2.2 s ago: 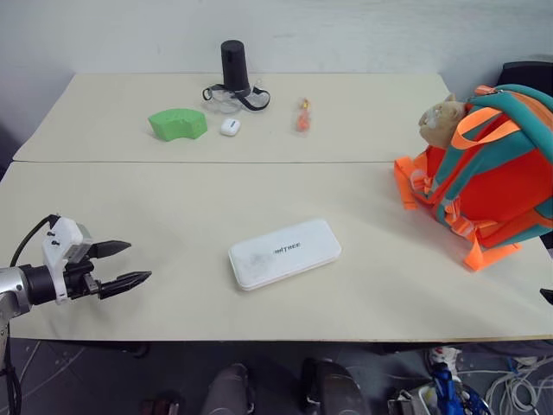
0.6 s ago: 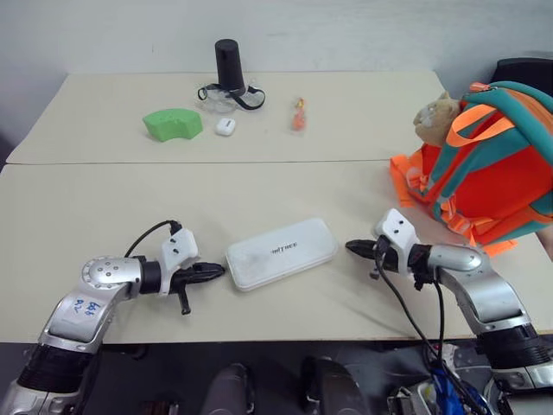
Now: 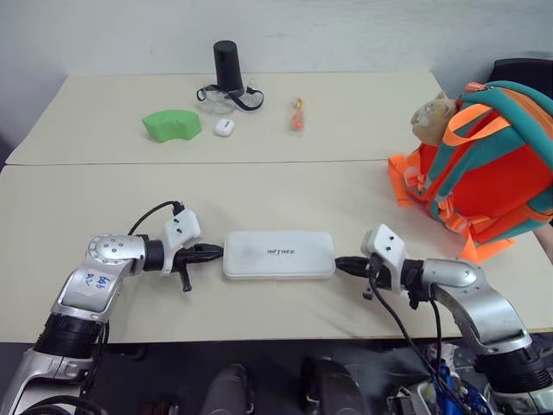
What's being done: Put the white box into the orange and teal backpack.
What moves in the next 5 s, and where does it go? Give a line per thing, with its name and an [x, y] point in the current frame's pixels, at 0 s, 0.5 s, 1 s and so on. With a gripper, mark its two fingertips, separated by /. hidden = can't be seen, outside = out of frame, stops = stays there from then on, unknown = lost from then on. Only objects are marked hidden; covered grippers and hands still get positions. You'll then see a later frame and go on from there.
white box: [279, 255] [278, 256] [278, 256] [275, 252] [275, 242] [272, 243] [272, 224] [279, 179] [266, 166] [253, 153] [250, 146]
orange and teal backpack: [493, 171] [493, 171] [493, 171] [493, 171] [493, 171] [493, 171] [493, 171] [493, 171] [463, 187] [434, 203] [416, 223]
tan plush keychain: [440, 123] [440, 123] [440, 123] [440, 123] [440, 123] [440, 123] [440, 123] [440, 123] [404, 155] [367, 187] [340, 218]
left gripper: [225, 252]/[223, 250] [214, 252]/[210, 247] [221, 248]/[211, 243] [248, 250]/[238, 247] [264, 245]/[254, 242] [253, 252]/[244, 247] [252, 240]/[243, 236] [258, 199]/[248, 196] [247, 185]/[237, 183] [236, 172]/[226, 170] [233, 165]/[224, 163]
right gripper: [334, 263]/[335, 259] [336, 261]/[338, 258] [333, 257]/[335, 254] [328, 259]/[330, 256] [326, 268]/[328, 265] [355, 261]/[360, 256] [407, 218]/[415, 212] [407, 163]/[414, 160] [405, 201]/[421, 188] [402, 240]/[428, 215] [407, 276]/[434, 242]

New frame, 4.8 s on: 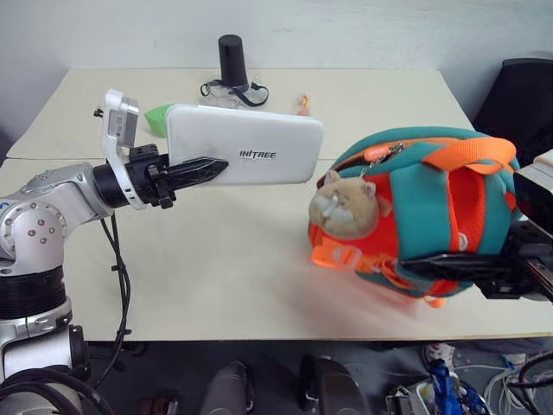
white box: [245, 145] [257, 150] [268, 156] [282, 176] [302, 194] [333, 207] hidden hidden hidden hidden hidden
orange and teal backpack: [416, 213] [415, 224] [413, 225] [412, 227] [410, 227] [410, 228] [408, 226] [403, 221] [398, 216] [398, 219] [397, 223]
tan plush keychain: [346, 207] [341, 217] [341, 216] [344, 218] [340, 226] [335, 226] [326, 219] [315, 209] [304, 200] [297, 194] [287, 184]
left gripper: [229, 163]/[219, 162] [238, 170]/[228, 168] [246, 178]/[236, 175] [257, 198]/[247, 194] [279, 212]/[269, 206] [330, 227]/[322, 220] [349, 231]/[345, 216] [320, 219]/[320, 189] [290, 207]/[296, 162] [290, 205]/[291, 164] [280, 192]/[277, 159]
right gripper: [401, 264]/[432, 232] [401, 277]/[427, 243] [391, 279]/[415, 245] [383, 281]/[406, 247] [379, 283]/[403, 249] [372, 282]/[397, 250] [363, 279]/[387, 249] [354, 271]/[374, 248] [345, 263]/[362, 246] [348, 268]/[366, 250] [353, 274]/[370, 255]

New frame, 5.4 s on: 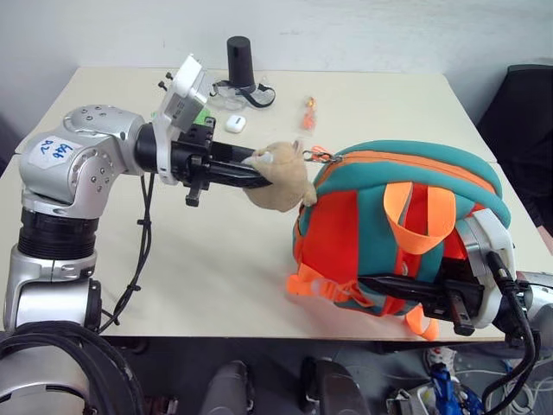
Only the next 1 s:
tan plush keychain: [278, 176] [266, 235] [271, 259]
left gripper: [272, 182]/[266, 156] [259, 238]/[263, 222] [262, 264]/[269, 251]

